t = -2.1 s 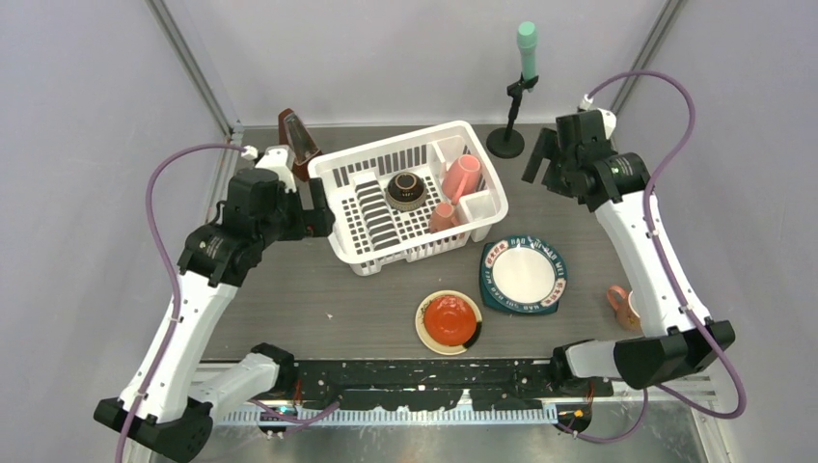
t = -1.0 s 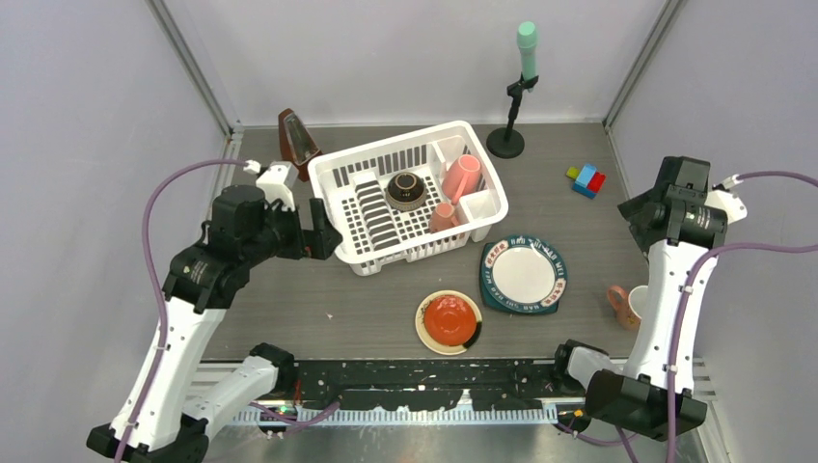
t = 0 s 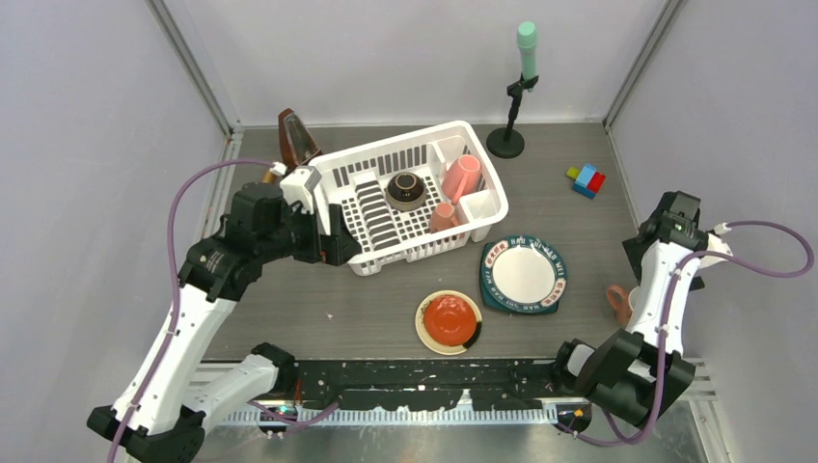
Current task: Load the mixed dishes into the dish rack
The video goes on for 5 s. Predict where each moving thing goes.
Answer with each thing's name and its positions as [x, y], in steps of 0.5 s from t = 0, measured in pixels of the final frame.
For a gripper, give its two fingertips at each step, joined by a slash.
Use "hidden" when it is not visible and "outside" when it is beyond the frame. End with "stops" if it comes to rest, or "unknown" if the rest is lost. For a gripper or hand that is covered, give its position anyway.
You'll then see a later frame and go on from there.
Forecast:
salmon mug with white interior: [631, 308] [628, 301] [642, 265] [550, 188] [469, 160] [443, 164] [427, 166] [420, 163] [417, 169] [410, 193] [410, 209]
robot's left gripper: [326, 240]/[361, 246] [333, 243]/[367, 249] [339, 244]/[372, 249] [364, 232]/[393, 229] [418, 202]/[426, 180] [430, 193]/[427, 160] [432, 191]/[430, 173] [435, 183]/[434, 178] [420, 191]/[422, 187] [403, 218]/[408, 219] [392, 226]/[397, 228]
robot's right gripper: [635, 263]/[649, 297] [625, 287]/[629, 296] [651, 252]/[652, 254] [557, 173]/[558, 174] [481, 154]/[481, 154] [448, 163]/[448, 163] [434, 170]/[434, 169] [432, 167]/[432, 167] [456, 156]/[482, 147] [473, 155]/[503, 152] [502, 150]/[526, 156]

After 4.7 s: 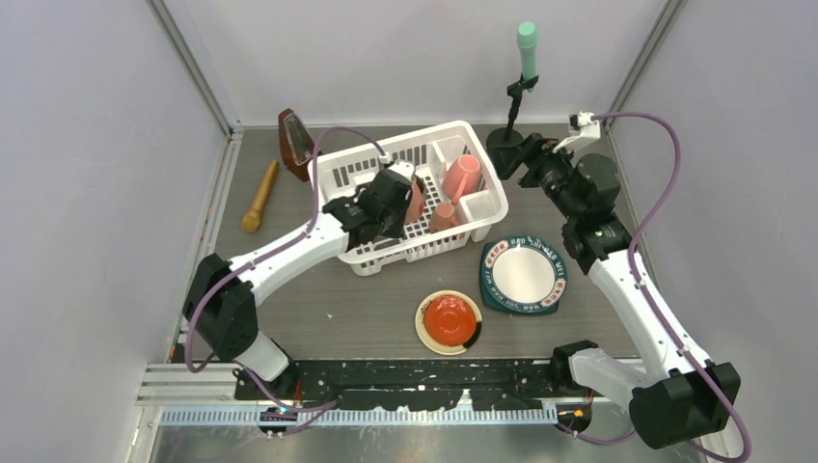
round white plate with green rim: [524, 274] [524, 274] [524, 274] [524, 274] [524, 274] [524, 274] [525, 273] [538, 258] [551, 243] [535, 219] [484, 184]
robot's left gripper: [395, 223]/[400, 224] [399, 228]/[404, 230] [401, 228]/[411, 233] [389, 215]/[415, 226] [405, 219]/[432, 231] [455, 272]/[476, 287] [453, 276]/[473, 291] [452, 275]/[473, 291] [448, 261]/[467, 280] [432, 221]/[455, 241] [383, 177]/[410, 188]
robot's right gripper: [492, 147]/[519, 149] [501, 151]/[524, 156] [498, 157]/[521, 164] [513, 179]/[542, 196] [554, 238]/[577, 261] [558, 269]/[570, 284] [555, 280]/[568, 298] [561, 280]/[564, 285] [574, 268]/[574, 269] [610, 224]/[610, 224] [568, 173]/[568, 173]

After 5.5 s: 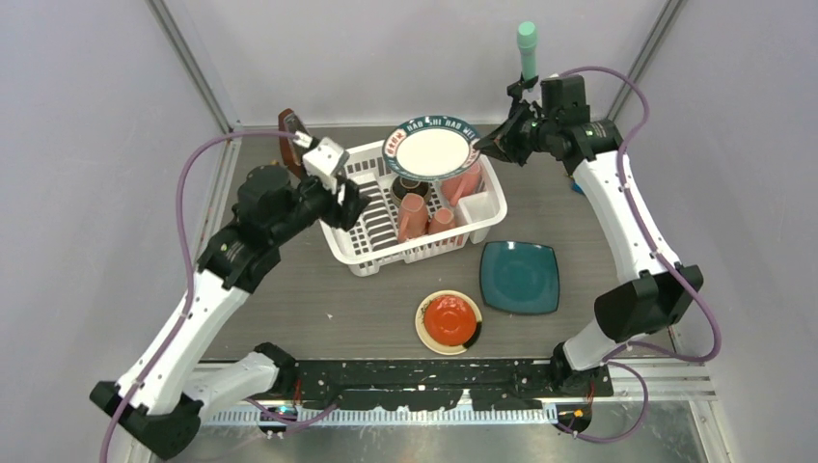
round white plate with green rim: [432, 148] [400, 151] [384, 159] [380, 172] [383, 190] [386, 208] [386, 217] [391, 217] [390, 221] [390, 223] [387, 228]
robot's left gripper: [348, 180]/[371, 197] [354, 173]/[371, 199] [353, 169]/[368, 195] [371, 192]/[372, 196] [369, 218]/[370, 219] [378, 221]/[379, 222] [385, 220]/[385, 221] [393, 204]/[393, 205] [389, 211]/[389, 211] [392, 211]/[393, 211] [386, 217]/[388, 218]
robot's right gripper: [477, 148]/[477, 148] [436, 151]/[436, 151] [430, 160]/[430, 161] [423, 164]/[423, 164] [423, 144]/[441, 164] [468, 135]/[488, 155] [465, 152]/[485, 169] [461, 152]/[479, 169] stops

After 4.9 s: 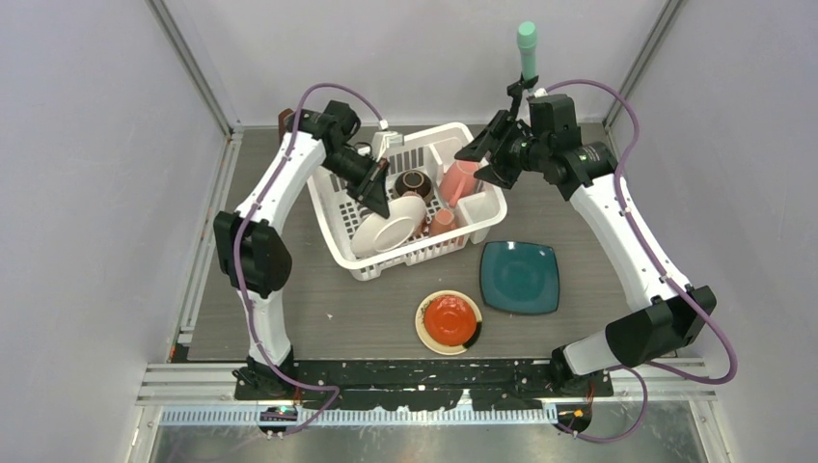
salmon mug with white interior: [414, 215] [414, 215] [414, 215] [414, 214] [413, 207] [415, 204] [418, 204] [421, 203] stops
round white plate with green rim: [389, 226] [382, 233] [382, 233] [382, 232] [386, 227] [397, 225] [412, 228] [428, 227] [441, 219] stops
dark brown bowl: [413, 187] [414, 187] [414, 187] [414, 186] [409, 181] [404, 180] [400, 184] [396, 186] stops
tall pink mug: [459, 180] [459, 180] [459, 180] [458, 179] [452, 169] [445, 161] [439, 157] [431, 152] [422, 146] stops
small pink cup: [442, 224] [442, 224] [442, 224] [442, 223] [443, 213] [446, 205] [450, 202] [452, 195] [451, 183] stops
robot's left gripper: [388, 215]/[389, 215] [368, 217]/[386, 231] [329, 189]/[361, 207] [280, 196]/[319, 191] [296, 209]/[326, 194] [314, 208]/[322, 203] [330, 228]/[335, 225] [352, 248]/[359, 244] [372, 256]/[378, 253] [352, 257]/[374, 253] [373, 252]/[397, 263]
robot's right gripper: [457, 156]/[475, 173] [465, 170]/[492, 193] [487, 207]/[510, 231] [488, 209]/[497, 221] [491, 197]/[496, 201] [493, 190]/[497, 193] [492, 178]/[497, 181] [475, 153]/[488, 164] [457, 131]/[476, 151] [484, 147]/[509, 168] [539, 221]/[562, 245]

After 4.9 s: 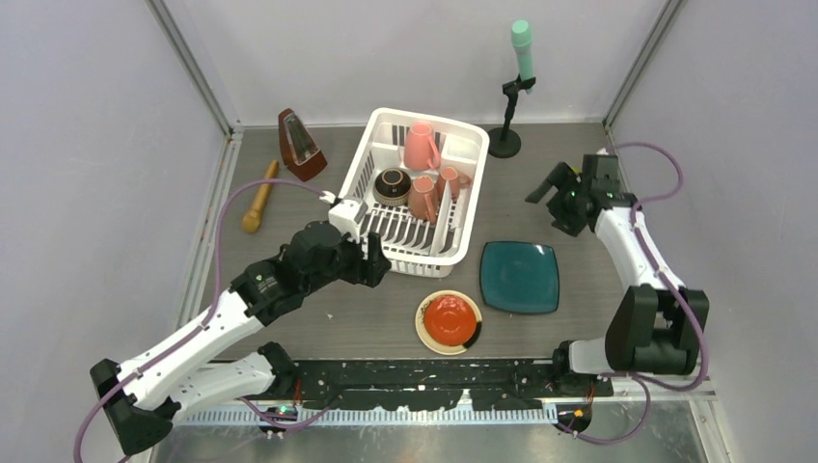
square teal plate: [519, 278] [519, 278] [516, 274] [506, 262] [499, 251] [501, 237] [516, 234] [533, 211] [547, 182] [539, 180] [533, 183]
robot's left gripper: [365, 253]/[390, 262] [385, 259]/[407, 274] [391, 262]/[412, 277] [391, 258]/[413, 274] [388, 254]/[411, 269] [386, 251]/[409, 266] [396, 246]/[416, 265] [426, 234]/[442, 261] [475, 226]/[490, 263] [509, 218]/[523, 255] [531, 214]/[535, 226]
robot's right gripper: [527, 200]/[552, 222] [548, 260]/[570, 289] [541, 283]/[559, 314] [520, 272]/[528, 292] [523, 259]/[528, 276] [524, 255]/[526, 259] [541, 252]/[541, 253] [566, 224]/[566, 225] [586, 197]/[587, 198] [579, 195]/[579, 196] [571, 196]/[572, 197]

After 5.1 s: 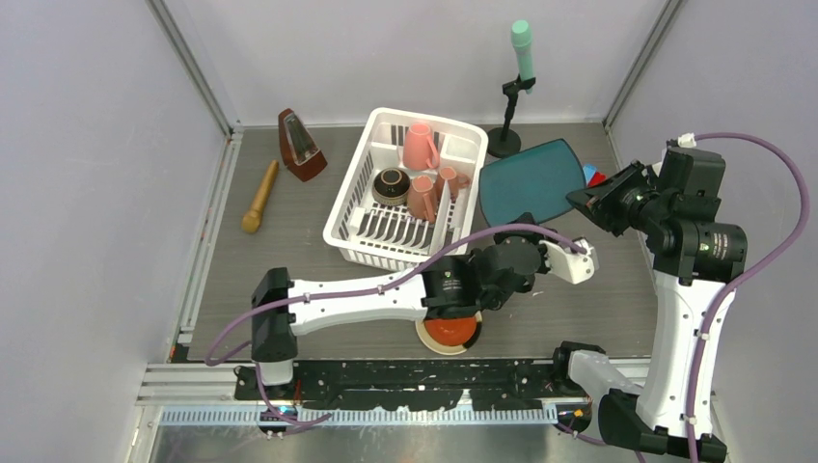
square teal plate: [532, 184] [493, 182] [440, 175] [370, 167] [387, 199] [403, 205] [407, 207] [411, 210] [417, 214] [418, 216] [424, 218]
robot's left gripper: [530, 215]/[530, 216] [513, 223]/[514, 225] [445, 188]/[447, 189] [372, 174]/[373, 174] [382, 185]/[383, 184] [395, 191]/[396, 190] [399, 193]/[400, 193] [404, 197]/[405, 197] [415, 210]/[416, 210] [409, 215]/[435, 216] [423, 211]/[434, 211]
robot's right gripper: [571, 196]/[572, 197] [571, 161]/[588, 187] [582, 153]/[603, 185] [569, 162]/[589, 194] [563, 158]/[581, 190] [553, 158]/[572, 189] [548, 159]/[567, 189] [541, 160]/[561, 189] [539, 160]/[558, 189] [538, 160]/[558, 189] [535, 167]/[556, 197]

